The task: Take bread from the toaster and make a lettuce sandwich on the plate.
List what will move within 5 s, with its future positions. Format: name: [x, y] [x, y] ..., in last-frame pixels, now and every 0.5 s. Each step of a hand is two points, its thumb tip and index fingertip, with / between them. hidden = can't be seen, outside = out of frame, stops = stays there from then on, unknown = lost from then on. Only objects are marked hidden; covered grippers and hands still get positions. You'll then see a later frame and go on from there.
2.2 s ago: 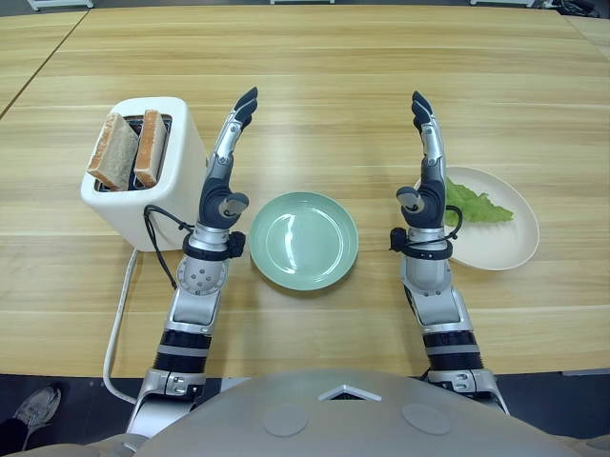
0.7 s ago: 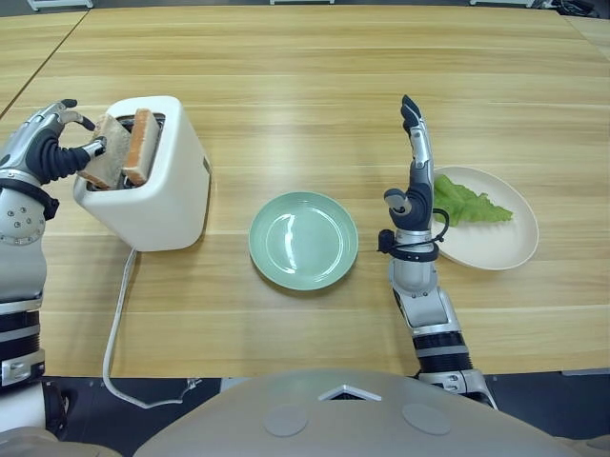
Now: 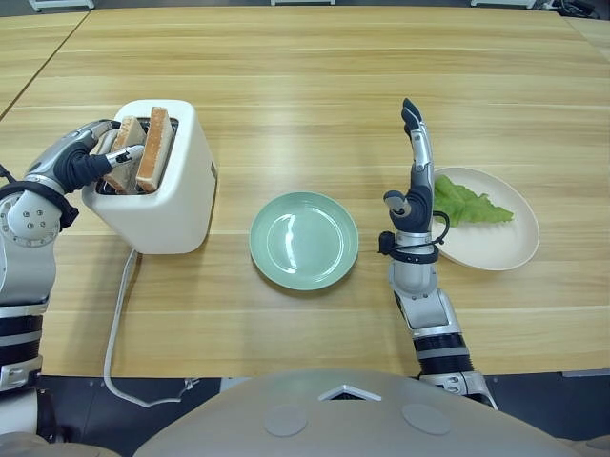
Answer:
bread slice: [125, 158] [120, 142] [138, 93] [230, 108] [308, 199] [308, 235] stops
green lettuce leaf: [466, 204] [467, 204] [468, 205] [464, 204] [459, 203] [455, 197] [406, 203] [321, 231] [312, 237] stops
cream plate: [477, 218] [478, 218] [479, 219] [476, 219] [474, 218] [480, 217] [489, 214] stops
left robot hand: [142, 149]/[116, 129] [121, 127]/[110, 108] [124, 65]/[114, 47] [211, 78]/[203, 63] [304, 172]/[304, 159] [310, 183]/[311, 181] [295, 109]/[300, 121] [266, 39]/[278, 50] [219, 54]/[201, 26] [182, 97]/[143, 48] [178, 144]/[151, 113]
right robot hand: [389, 197]/[406, 100] [388, 197]/[406, 100] [392, 193]/[413, 96] [405, 193]/[427, 119] [424, 209]/[439, 171] [437, 208]/[444, 182] [393, 209]/[390, 189] [312, 245]/[304, 220] [306, 255]/[293, 204] [314, 249]/[301, 176] [326, 229]/[320, 153]

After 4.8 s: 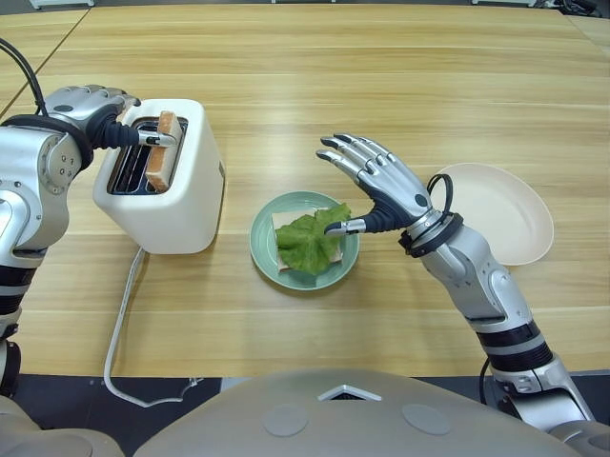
bread slice: [164, 152] [169, 157] [172, 156] [170, 152] [160, 134] [165, 149] [168, 154] [167, 146] [164, 136] [168, 119] [181, 103]
white toaster: [161, 176] [162, 177] [169, 178] [170, 179] [169, 179] [168, 180] [170, 180] [172, 181] stops
left robot hand: [175, 141]/[139, 103] [181, 148]/[169, 128] [193, 154]/[163, 123] [187, 139]/[162, 117] [168, 98]/[152, 85] [180, 132]/[157, 106] [186, 142]/[161, 114] [181, 121]/[161, 102] [177, 101]/[160, 87] [179, 84]/[163, 69] [186, 70]/[172, 53]
right robot hand: [325, 230]/[317, 153] [328, 227]/[324, 153] [329, 225]/[325, 153] [328, 225]/[325, 154] [326, 226]/[324, 155] [326, 227]/[324, 156] [325, 228]/[323, 157] [323, 228]/[321, 158] [321, 228]/[319, 158] [325, 215]/[324, 151] [335, 193]/[334, 138]

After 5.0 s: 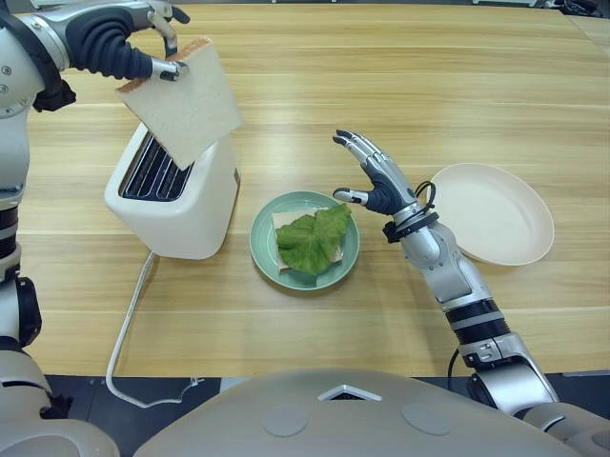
bread slice: [307, 239] [307, 239] [307, 239] [307, 240] [307, 240] [307, 241] [305, 236] [305, 225] [307, 217] [311, 203] [313, 189]
bread slice: [181, 103] [270, 159] [310, 217] [309, 223] [308, 228] [308, 234] [307, 230] [307, 218] [309, 210] [313, 196] [315, 182]
green lettuce leaf: [311, 240] [311, 240] [311, 240] [310, 239] [309, 239] [309, 238] [308, 233] [308, 222] [310, 214] [313, 200] [315, 186]
green plate: [304, 240] [304, 240] [304, 240] [304, 240] [303, 241] [303, 241] [302, 236] [301, 224] [303, 216] [306, 201] [308, 188]
white toaster: [174, 181] [174, 181] [174, 181] [168, 180] [161, 179] [154, 178] [155, 178] [156, 178] [157, 179] [156, 179] [152, 177]
left robot hand: [186, 70]/[172, 53] [272, 122]/[265, 108] [311, 182]/[310, 171] [310, 190]/[310, 179] [310, 198]/[310, 187] [310, 207]/[310, 195] [297, 220]/[299, 209] [275, 239]/[283, 230] [256, 275]/[267, 272] [275, 265]/[283, 250] [227, 199]/[248, 126]
right robot hand: [335, 193]/[334, 138] [393, 158]/[398, 107] [407, 170]/[406, 105] [381, 215]/[365, 152] [356, 260]/[325, 199] [330, 305]/[284, 247] [330, 298]/[295, 255] [343, 264]/[324, 240] [335, 282]/[326, 272] [326, 267]/[318, 248] [360, 235]/[333, 174]

